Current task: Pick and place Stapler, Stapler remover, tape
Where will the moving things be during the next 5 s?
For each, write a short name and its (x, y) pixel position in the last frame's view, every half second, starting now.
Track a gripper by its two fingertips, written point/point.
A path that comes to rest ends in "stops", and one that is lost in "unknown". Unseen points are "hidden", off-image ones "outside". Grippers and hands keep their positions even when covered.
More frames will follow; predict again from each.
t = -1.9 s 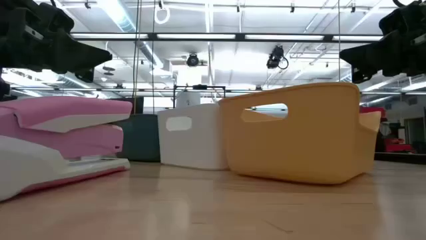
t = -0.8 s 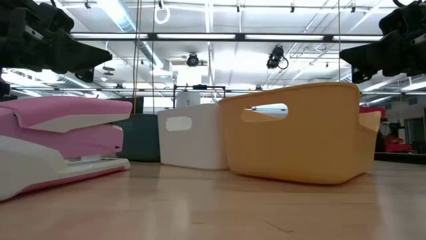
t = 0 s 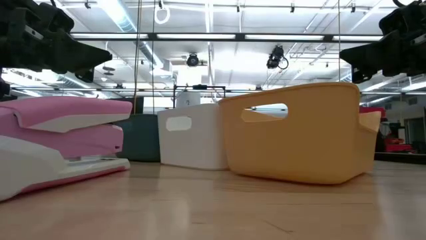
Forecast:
robot's right gripper: (341, 55)/(340, 56) (341, 55)/(340, 56) (341, 55)/(340, 56) (341, 55)/(340, 56) (341, 55)/(340, 56) (341, 55)/(340, 56) (341, 53)/(340, 54) (343, 18)/(342, 20) outside outside outside

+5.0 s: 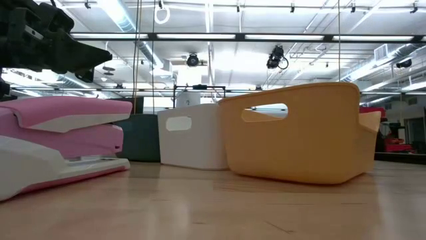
robot's right gripper: outside outside outside outside outside outside (319, 3)/(319, 5) (312, 34)/(313, 35) (305, 61)/(306, 61) (323, 87)/(332, 88) (319, 94)/(340, 96)

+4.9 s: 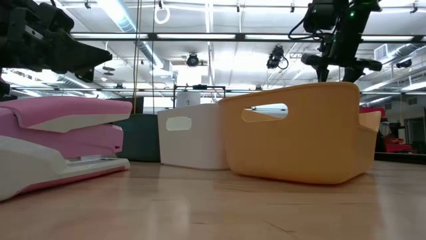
robot's right gripper: (320, 93)/(339, 95) (318, 98)/(341, 100) (330, 111)/(355, 111) (331, 129)/(357, 132) (328, 140)/(353, 144) (325, 145)/(350, 149) (331, 146)/(345, 148) (333, 147)/(346, 148) (333, 139)/(344, 141) (325, 117)/(335, 120) (294, 75)/(301, 80)

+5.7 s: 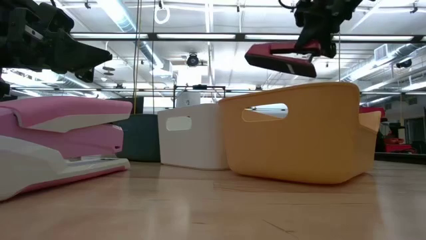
red stapler: (283, 59) (291, 47) (299, 36) (289, 48) (285, 68) (282, 82) (278, 96) (279, 119) hidden hidden hidden
robot's right gripper: (295, 48)/(298, 56) (317, 29)/(308, 36) (329, 39)/(313, 43) (328, 69)/(311, 71) (324, 71)/(306, 73) (315, 82)/(297, 83) (312, 92)/(294, 94) (305, 107)/(288, 108) (304, 108)/(287, 109) (307, 106)/(280, 109) (311, 103)/(277, 107)

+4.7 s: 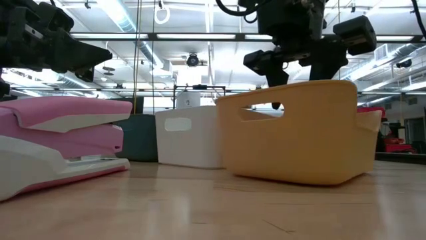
robot's right gripper: (310, 106)/(278, 109) (306, 89)/(275, 92) (292, 63)/(271, 68) (293, 68)/(274, 73) (310, 84)/(294, 86) (308, 99)/(295, 100) (318, 121)/(303, 118) (314, 126)/(300, 123) (318, 144)/(299, 139) (305, 155)/(288, 149) (301, 159)/(287, 154)

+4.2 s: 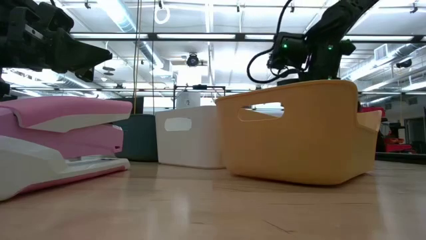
light purple staple remover: hidden hidden hidden hidden hidden hidden hidden (251, 83) (245, 76) (241, 70) (236, 72)
robot's right gripper: (314, 148)/(295, 143) (304, 160)/(289, 153) (301, 159)/(288, 154) (301, 159)/(292, 155) (300, 158)/(293, 156) (299, 158)/(293, 155) (280, 127)/(276, 126) (254, 89)/(251, 89) (239, 70)/(236, 70) (235, 62)/(232, 64) (231, 56)/(227, 60)

